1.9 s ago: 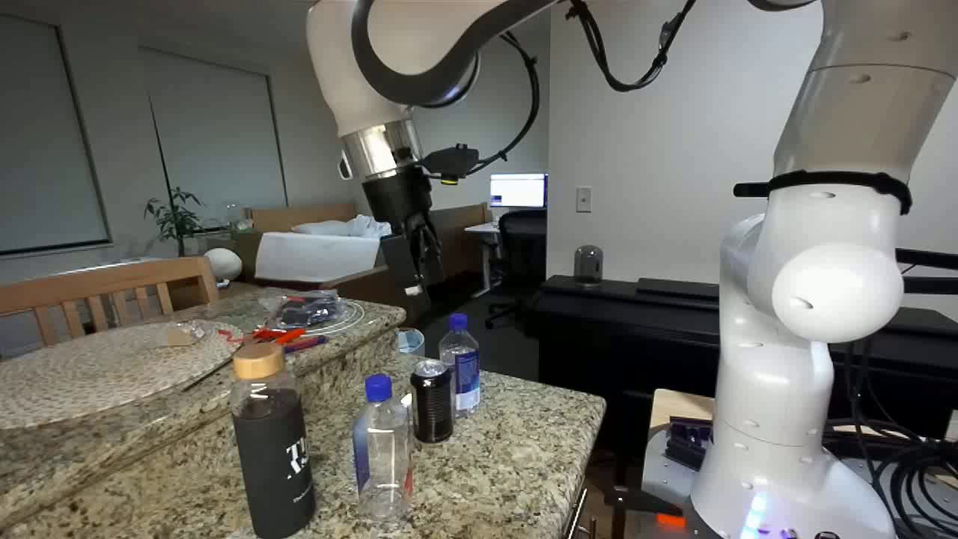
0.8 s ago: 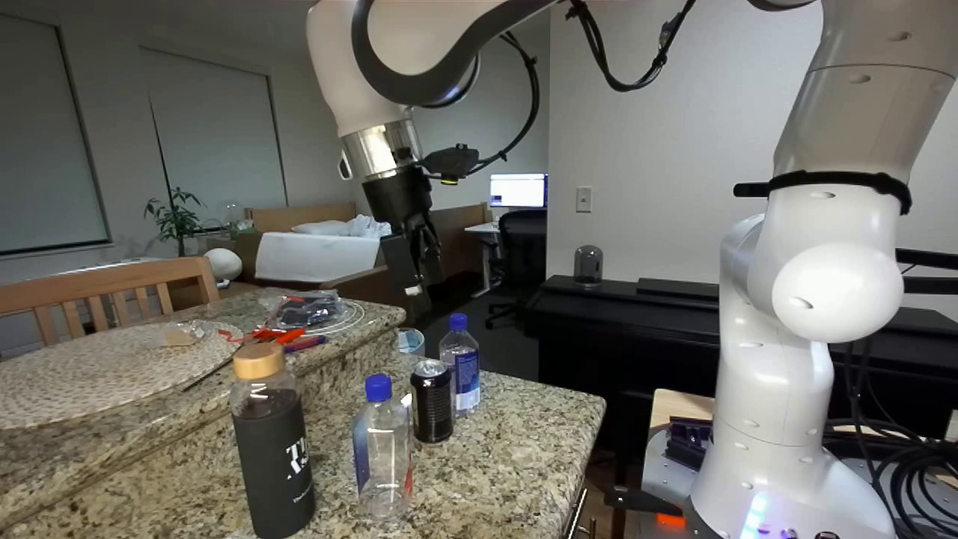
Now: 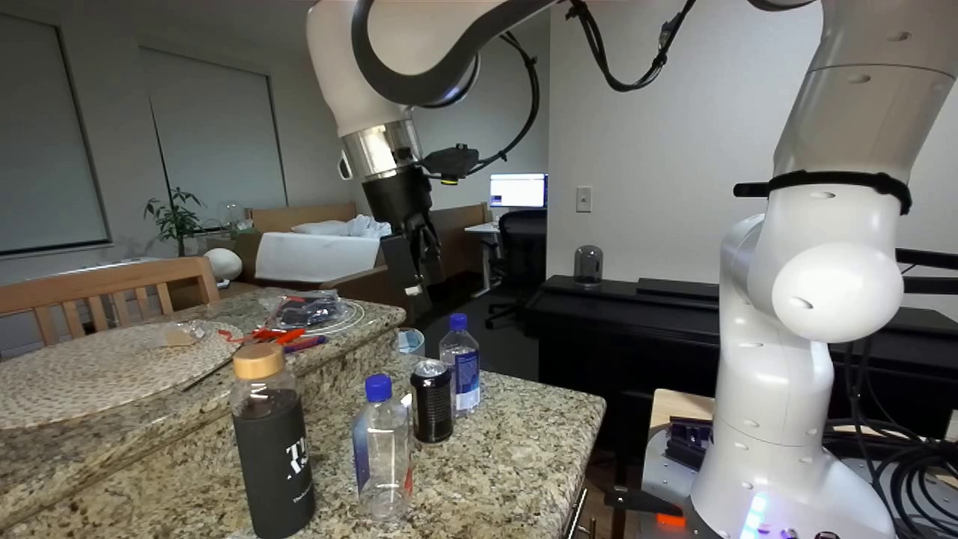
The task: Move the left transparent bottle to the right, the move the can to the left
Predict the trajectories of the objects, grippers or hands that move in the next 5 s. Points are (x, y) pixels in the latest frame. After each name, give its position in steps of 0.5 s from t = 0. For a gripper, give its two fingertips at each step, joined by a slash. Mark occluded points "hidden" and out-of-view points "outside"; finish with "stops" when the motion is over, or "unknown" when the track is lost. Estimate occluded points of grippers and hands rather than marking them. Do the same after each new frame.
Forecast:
gripper: (439, 283)/(424, 309) (439, 283)/(424, 309) (437, 283)/(423, 309) (427, 270)/(411, 294) (494, 217)/(487, 229) (500, 216)/(495, 229) (500, 216)/(495, 229) (478, 222)/(470, 236) (421, 256)/(405, 276) (375, 314)/(354, 343) (349, 387)/(322, 424)

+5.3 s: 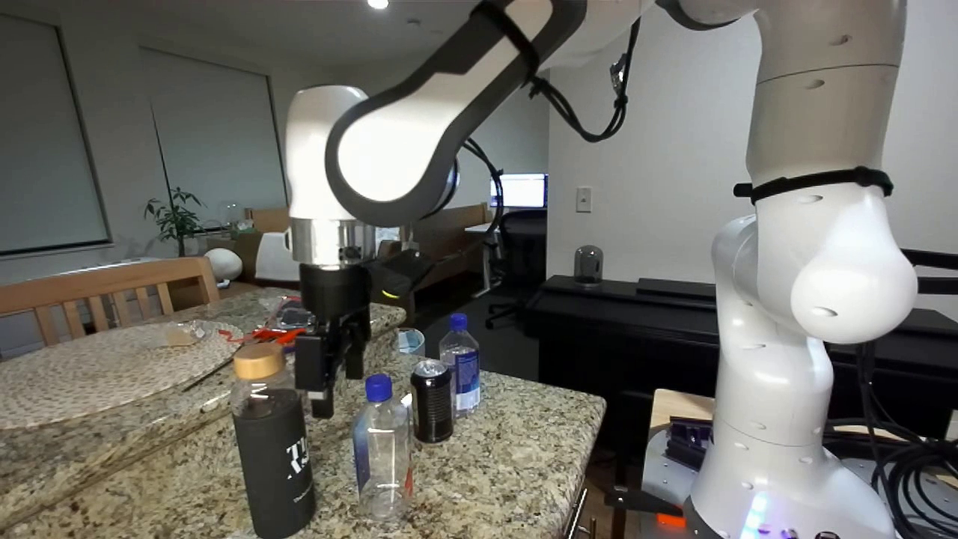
clear bottle with blue cap: (383, 454) (383, 454) (383, 454) (383, 454) (383, 454) (383, 454) (381, 455) (380, 454) (381, 444) (384, 409) (383, 365)
gripper: (354, 380)/(324, 416) (399, 307)/(373, 332) (446, 293)/(427, 316) (445, 303)/(426, 328) (415, 366)/(394, 401) (398, 394)/(374, 432) (387, 403)/(370, 433) (384, 405)/(370, 430) (383, 394)/(370, 420) (391, 361)/(379, 385) (389, 317)/(376, 337)

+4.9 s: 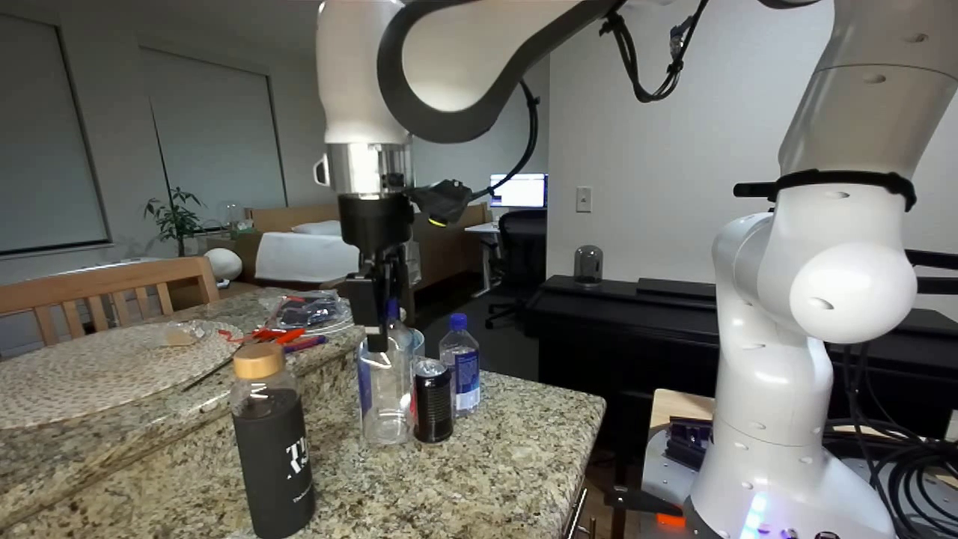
clear bottle with blue cap: (385, 376) (379, 337) (382, 304) (395, 265) (426, 247) (461, 242) (476, 264) (490, 286) (495, 310) (488, 327) (484, 337)
gripper: (392, 328)/(379, 349) (384, 292)/(369, 311) (390, 262)/(371, 279) (402, 225)/(381, 239) (437, 213)/(418, 223) (468, 213)/(455, 221) (490, 235)/(480, 243) (497, 261)/(488, 269) (501, 287)/(494, 296) (490, 300)/(483, 309) (485, 309)/(479, 319)

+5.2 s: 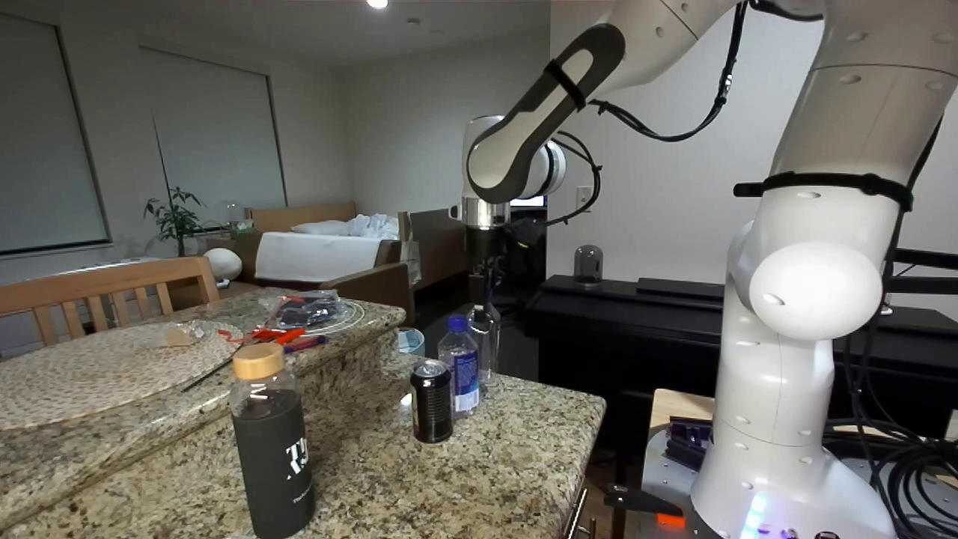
gripper: (486, 312)/(480, 322) (489, 316)/(483, 326) (499, 312)/(492, 322) (496, 313)/(489, 323) (492, 316)/(482, 326) (493, 319)/(481, 331) (495, 314)/(477, 329) (493, 308)/(474, 323) (484, 286)/(466, 301) (474, 275)/(457, 291) (451, 276)/(437, 295)

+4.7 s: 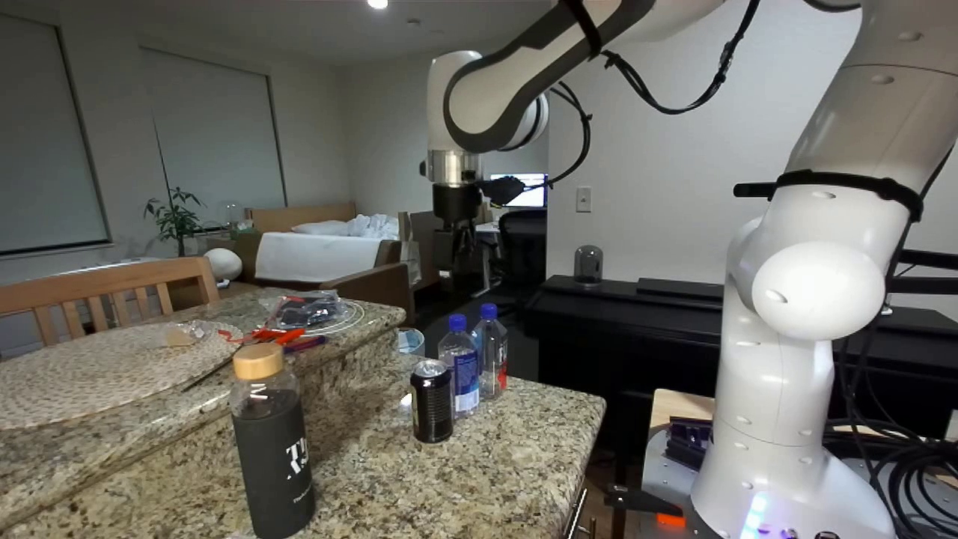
gripper: (465, 274)/(449, 290) (440, 281)/(424, 302) (417, 307)/(400, 336) (412, 318)/(403, 351) (418, 319)/(427, 343) (433, 333)/(450, 348) (419, 336)/(440, 353) (425, 363)/(457, 376) (425, 370)/(464, 378) (416, 373)/(456, 382) (408, 375)/(443, 385)

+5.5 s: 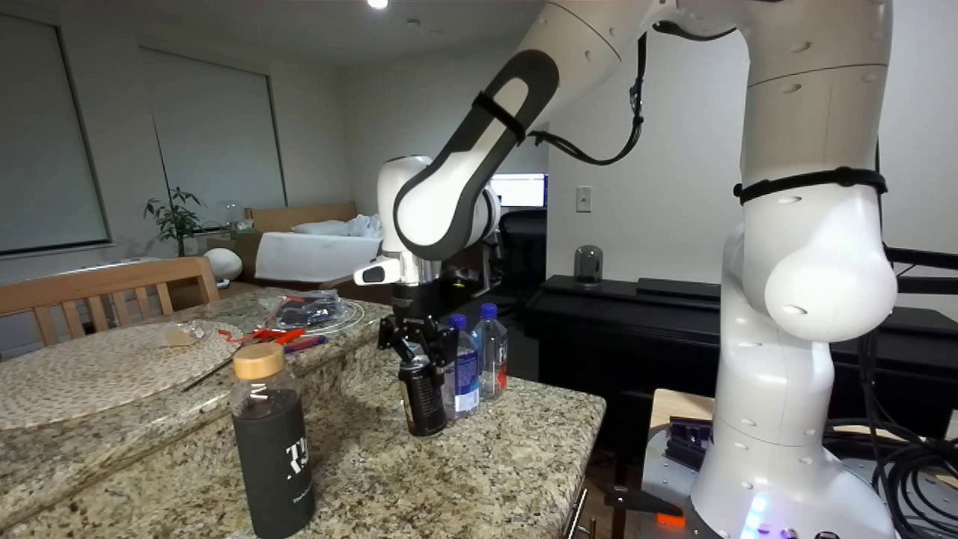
black drink can: (422, 395) (405, 395) (402, 399) (399, 401) (394, 400) (387, 397) (386, 397) (386, 397) (382, 396) (377, 395) (373, 394)
gripper: (409, 378)/(437, 386) (416, 383)/(422, 385) (413, 388)/(418, 389) (412, 388)/(416, 389) (399, 375)/(419, 381) (379, 354)/(419, 367) (374, 345)/(414, 359) (365, 357)/(403, 371) (353, 368)/(390, 381) (355, 384)/(390, 395) (358, 389)/(385, 398)

